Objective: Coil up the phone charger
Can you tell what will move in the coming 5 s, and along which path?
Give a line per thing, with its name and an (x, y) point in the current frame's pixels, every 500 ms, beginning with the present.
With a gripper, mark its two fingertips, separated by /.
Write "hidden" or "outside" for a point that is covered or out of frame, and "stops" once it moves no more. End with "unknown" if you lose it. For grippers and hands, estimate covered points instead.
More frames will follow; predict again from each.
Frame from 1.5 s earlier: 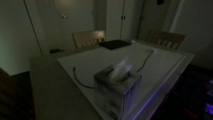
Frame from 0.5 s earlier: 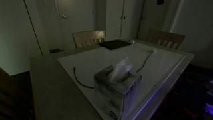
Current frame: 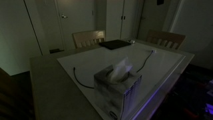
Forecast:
gripper: (159, 4)/outside (152, 6)/outside (144, 12)/(136, 9) (144, 19)/(133, 18) (146, 23)/(135, 22) (149, 23)/(137, 24) (161, 29)/(149, 30) (162, 33)/(151, 33) (158, 33)/(147, 34) (159, 36)/(149, 37) (161, 42)/(151, 42)

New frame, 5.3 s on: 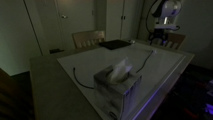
gripper: (162, 45)/(151, 45) (160, 47)/(150, 46) (157, 47)/(147, 46) (159, 48)/(149, 48) (159, 49)/(149, 48) (160, 50)/(150, 49) (160, 50)/(151, 50) (158, 52)/(153, 52) (156, 52)/(150, 52) (152, 52)/(147, 53) (150, 51)/(146, 53)

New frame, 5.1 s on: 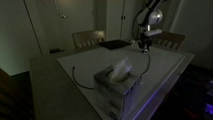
white phone charger with black cable: (115, 73) (115, 73) (115, 73) (114, 72) (114, 72) (113, 72) (113, 72) (112, 72) (111, 73) stops
gripper: (148, 51)/(144, 52) (140, 51)/(137, 53) (138, 51)/(136, 53) (132, 52)/(131, 54) (130, 52)/(129, 54) (123, 54)/(125, 56) (123, 54)/(125, 56) (120, 54)/(124, 57) (116, 55)/(121, 57) (113, 59)/(118, 61) (112, 59)/(117, 61)

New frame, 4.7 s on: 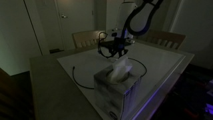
gripper: (112, 59)/(118, 61) (109, 61)/(115, 63) (105, 63)/(113, 65) (104, 60)/(116, 64) (109, 52)/(122, 58) (109, 53)/(121, 59) (107, 53)/(117, 60) (100, 48)/(105, 55) (93, 47)/(95, 55) (87, 48)/(82, 56) (82, 51)/(74, 59)

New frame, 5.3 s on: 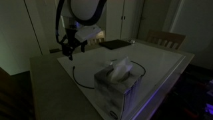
gripper: (82, 52)/(71, 60) (80, 58)/(66, 62) (82, 60)/(67, 64) (83, 61)/(68, 65) (82, 64)/(67, 69) (81, 64)/(66, 68) (82, 65)/(67, 68) (81, 66)/(72, 68) (78, 66)/(76, 66) (77, 63)/(76, 63) (82, 58)/(81, 58)

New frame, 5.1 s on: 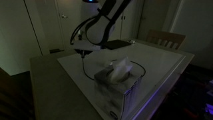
white phone charger with black cable: (113, 71) (116, 69) (117, 67) (119, 66) (119, 67) (121, 67) (121, 66) (121, 67) stops
gripper: (83, 57)/(82, 57) (91, 53)/(90, 52) (95, 48)/(95, 48) (104, 46)/(103, 46) (106, 48)/(106, 48) (115, 47)/(115, 47) (122, 47)/(121, 47) (122, 50)/(121, 50) (123, 56)/(123, 55) (123, 56)/(123, 56) (121, 58)/(121, 57)

